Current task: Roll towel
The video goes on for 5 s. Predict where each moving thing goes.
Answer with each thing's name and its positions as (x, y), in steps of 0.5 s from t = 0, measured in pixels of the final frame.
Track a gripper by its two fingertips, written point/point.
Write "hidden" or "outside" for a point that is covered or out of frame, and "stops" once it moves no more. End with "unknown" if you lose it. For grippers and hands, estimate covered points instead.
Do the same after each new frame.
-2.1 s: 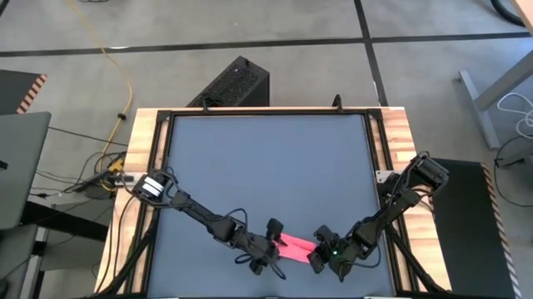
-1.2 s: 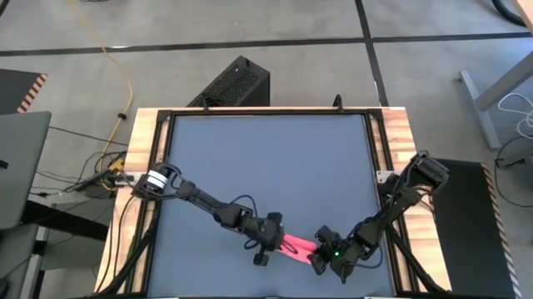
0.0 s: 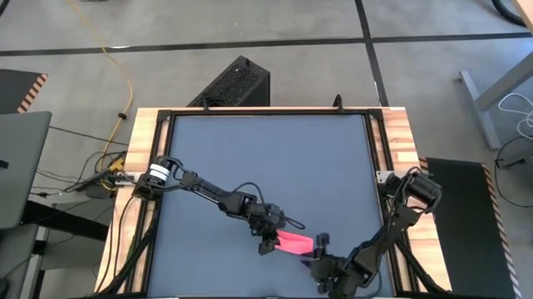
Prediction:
robot's left gripper: (276, 242)/(276, 242) (276, 242)/(276, 242) (276, 243)/(276, 243) (275, 243)/(275, 243) (275, 244)/(275, 244) (275, 243)/(275, 246) (259, 233)/(259, 238) (270, 233)/(269, 239) (289, 253)/(287, 259) (298, 243)/(295, 251) (292, 245)/(289, 252)
robot's right gripper: (301, 262)/(301, 255) (303, 260)/(303, 253) (302, 264)/(301, 256) (304, 268)/(303, 253) (307, 257)/(307, 244) (306, 253)/(307, 244) (308, 251)/(308, 250) (309, 252)/(310, 251) (307, 254)/(307, 253) (302, 259)/(302, 258) (303, 256)/(303, 254)

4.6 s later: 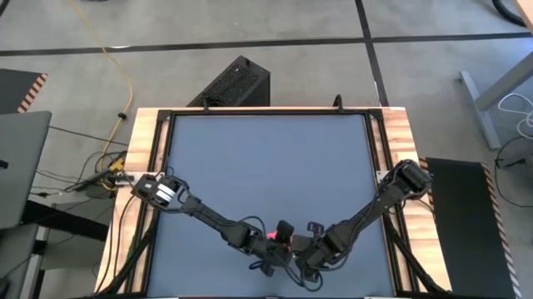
pink towel: (288, 243) (288, 244) (277, 235) (228, 216) (185, 213) (190, 223) (202, 231) (201, 231) (207, 234) (203, 232) (199, 230)
robot's left gripper: (295, 246)/(292, 254) (292, 244)/(290, 250) (284, 239)/(284, 239) (236, 215)/(236, 216) (185, 205)/(185, 206) (197, 222)/(197, 222) (208, 229)/(209, 230) (202, 224)/(208, 231) (208, 220)/(213, 228) (214, 216)/(219, 224) (192, 206)/(199, 212)
robot's right gripper: (302, 257)/(302, 256) (304, 255)/(305, 252) (317, 269)/(319, 260) (323, 273)/(324, 264) (315, 262)/(316, 254) (313, 262)/(315, 254) (314, 264)/(315, 255) (314, 264)/(316, 256) (313, 263)/(314, 255) stops

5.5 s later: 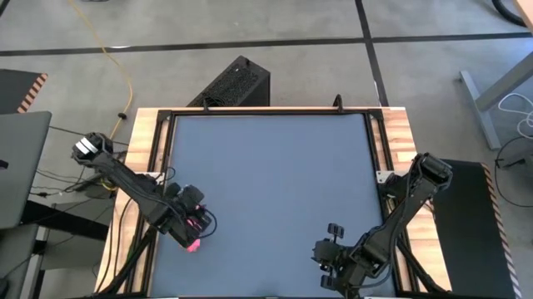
robot's left gripper: (197, 199)/(204, 205) (250, 196)/(250, 207) (215, 173)/(216, 175) (208, 180)/(208, 180) (207, 191)/(207, 191) stops
robot's right gripper: (311, 259)/(313, 251) (309, 220)/(309, 218) (316, 175)/(316, 174) (319, 171)/(320, 171) (321, 167)/(322, 167) stops

